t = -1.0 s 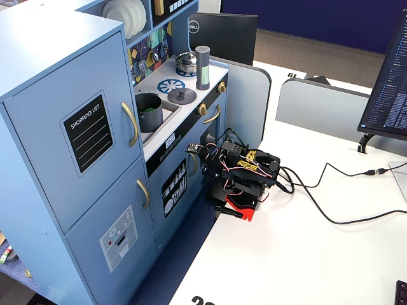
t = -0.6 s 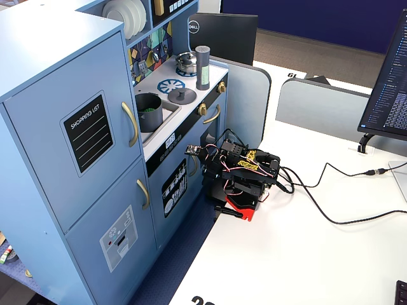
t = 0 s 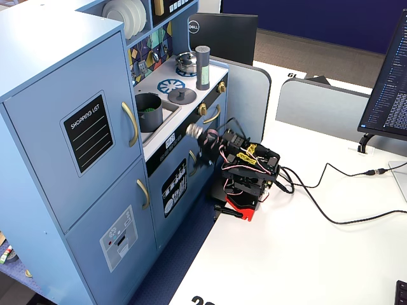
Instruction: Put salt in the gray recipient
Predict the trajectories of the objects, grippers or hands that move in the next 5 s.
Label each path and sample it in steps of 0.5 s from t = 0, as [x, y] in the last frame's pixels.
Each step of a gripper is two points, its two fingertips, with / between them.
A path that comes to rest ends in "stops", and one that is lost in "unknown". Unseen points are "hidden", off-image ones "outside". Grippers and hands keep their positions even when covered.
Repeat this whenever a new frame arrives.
gray salt shaker: [203, 68] [203, 68] [203, 68] [203, 68] [202, 68] [196, 66] [176, 65] [153, 72] [142, 72] stops
black robot gripper: [189, 175]/[192, 172] [198, 103]/[200, 100] [207, 76]/[211, 74] [192, 72]/[210, 69] [189, 67]/[207, 65] [186, 60]/[200, 62] [170, 52]/[181, 61] [151, 58]/[154, 73] [142, 62]/[141, 78] [140, 63]/[137, 79] [140, 65]/[137, 81]

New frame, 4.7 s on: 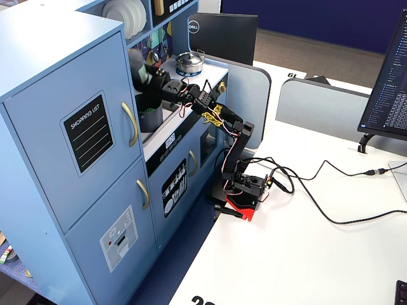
gray salt shaker: [139, 71] [139, 74] [139, 77] [145, 76] [173, 62] [195, 54] [203, 59] [202, 64] stops
black robot gripper: [140, 63]/[137, 79] [140, 66]/[136, 82] [139, 69]/[136, 85] [144, 68]/[141, 83] [165, 55]/[174, 62] [184, 48]/[199, 51] [191, 52]/[207, 54] [190, 59]/[205, 59] [188, 69]/[205, 66] [201, 82]/[209, 78] [203, 133]/[207, 130]

